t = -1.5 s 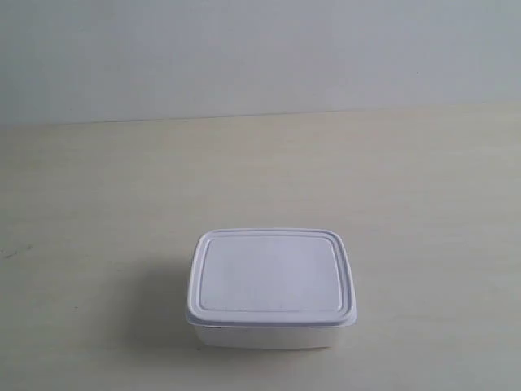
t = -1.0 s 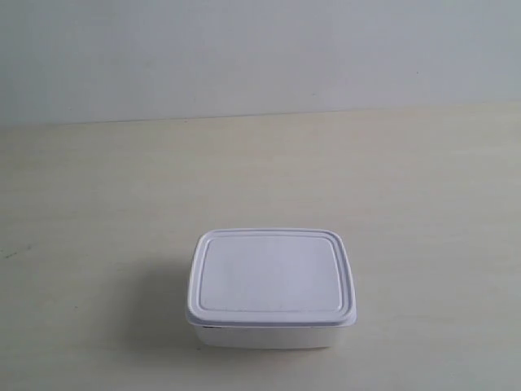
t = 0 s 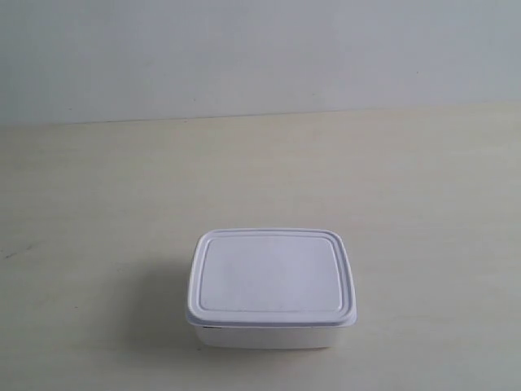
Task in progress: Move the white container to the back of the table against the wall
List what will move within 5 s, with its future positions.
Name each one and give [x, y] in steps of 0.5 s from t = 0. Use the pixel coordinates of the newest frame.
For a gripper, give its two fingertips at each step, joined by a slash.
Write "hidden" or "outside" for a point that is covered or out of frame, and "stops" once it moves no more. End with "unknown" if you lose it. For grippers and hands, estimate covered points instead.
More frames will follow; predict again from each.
robot's left gripper: outside outside outside outside outside [1, 245]/[1, 245] [89, 317]/[90, 317] [127, 365]/[127, 365] [203, 383]/[204, 383] [238, 347]/[239, 347] [214, 360]/[215, 361]
robot's right gripper: outside outside outside outside outside [467, 262]/[468, 262] [393, 355]/[394, 354] [330, 376]/[332, 375] [323, 382]/[324, 382] [322, 367]/[323, 366] [326, 380]/[327, 379]

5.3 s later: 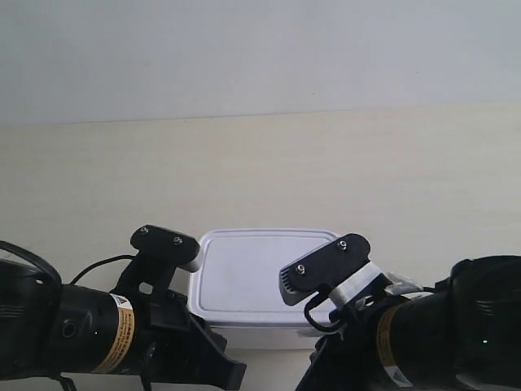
white lidded container: [271, 288] [272, 283] [275, 274] [281, 264] [287, 253] [286, 240] [288, 228] [293, 217] [297, 204] [298, 192] [303, 182]
robot's left gripper: [223, 352]/[224, 353] [219, 348]/[220, 348] [228, 325]/[228, 325] [230, 309]/[231, 310] [241, 305]/[242, 305] [227, 292]/[228, 293] [240, 271]/[240, 272] [248, 254]/[249, 254] [249, 235]/[250, 236] [249, 221]/[250, 221] [259, 205]/[260, 206]
robot's right gripper: [314, 364]/[316, 363] [313, 338]/[314, 337] [316, 340]/[317, 339] [315, 322]/[316, 321] [312, 297]/[313, 296] [312, 280]/[313, 279] [318, 266]/[318, 265] [323, 252]/[324, 251] [329, 238]/[330, 237] [339, 233]/[341, 232] [318, 231]/[319, 230]

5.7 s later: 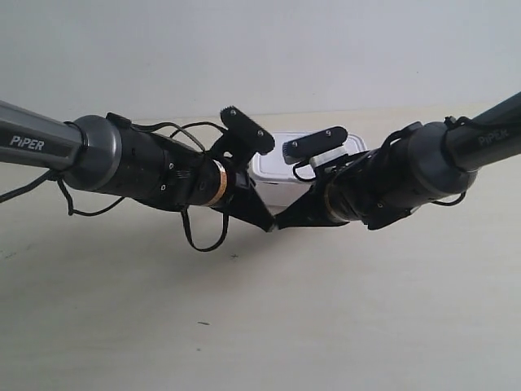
white lidded container: [309, 168] [310, 158] [310, 148] [307, 140] [305, 132] [305, 125] [305, 121] [308, 118] stops
robot's left gripper: [252, 194]/[253, 195] [233, 182]/[234, 182] [197, 196]/[197, 197] [165, 298]/[167, 299] [81, 342]/[81, 342] [32, 356]/[33, 358] outside stops
robot's right gripper: [314, 207]/[315, 207] [298, 189]/[299, 189] [322, 175]/[323, 174] [302, 170]/[303, 170] [294, 156]/[295, 156] [294, 149]/[295, 148] [294, 142]/[295, 141] [317, 137]/[318, 136] [304, 144]/[305, 144] [301, 146]/[302, 145] [306, 148]/[307, 148]

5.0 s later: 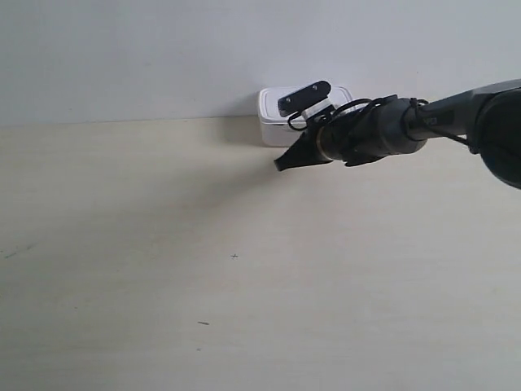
robot's left gripper: outside [2, 296]/[3, 297] [10, 307]/[11, 308] [10, 307]/[11, 308] outside outside outside stops
robot's right gripper: [306, 148]/[307, 148] [335, 130]/[336, 130] [349, 120]/[351, 120] [436, 126]/[438, 126] outside outside [512, 366]/[511, 363] outside [518, 301]/[518, 300] outside outside

